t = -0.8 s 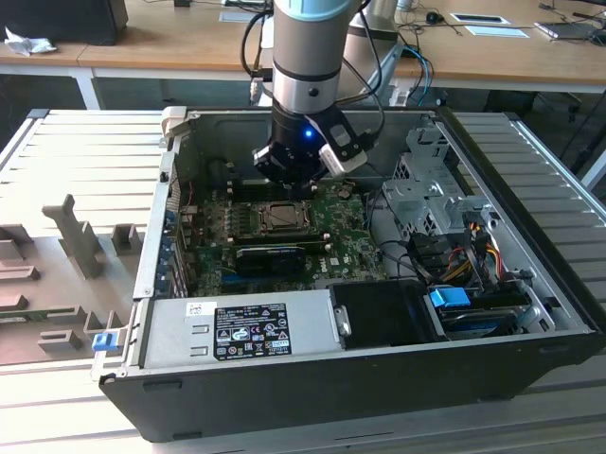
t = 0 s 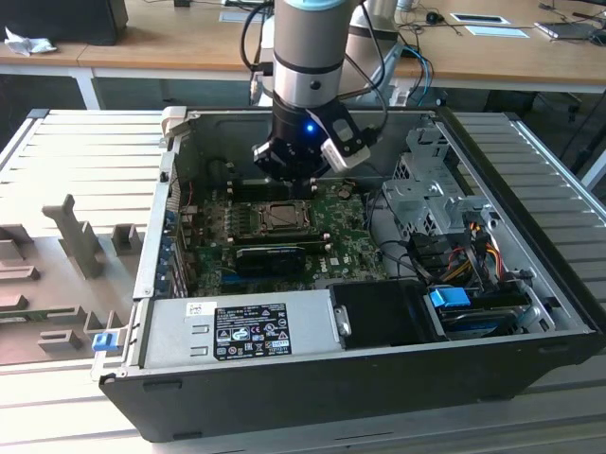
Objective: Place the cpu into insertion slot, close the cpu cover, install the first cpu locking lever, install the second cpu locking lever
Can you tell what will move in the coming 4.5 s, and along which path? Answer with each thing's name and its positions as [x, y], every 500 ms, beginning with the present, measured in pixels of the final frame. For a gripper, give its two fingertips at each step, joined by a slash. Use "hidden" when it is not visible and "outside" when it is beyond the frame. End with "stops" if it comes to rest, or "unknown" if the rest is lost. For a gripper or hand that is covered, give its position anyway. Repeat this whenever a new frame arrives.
gripper: [298, 203]/[298, 203] [299, 209]/[299, 209] [299, 218]/[299, 218] [295, 222]/[295, 222] [288, 227]/[288, 227] [280, 230]/[280, 230] [278, 235]/[277, 235] [273, 240]/[272, 240] [268, 240]/[267, 240] [261, 243]/[261, 244]

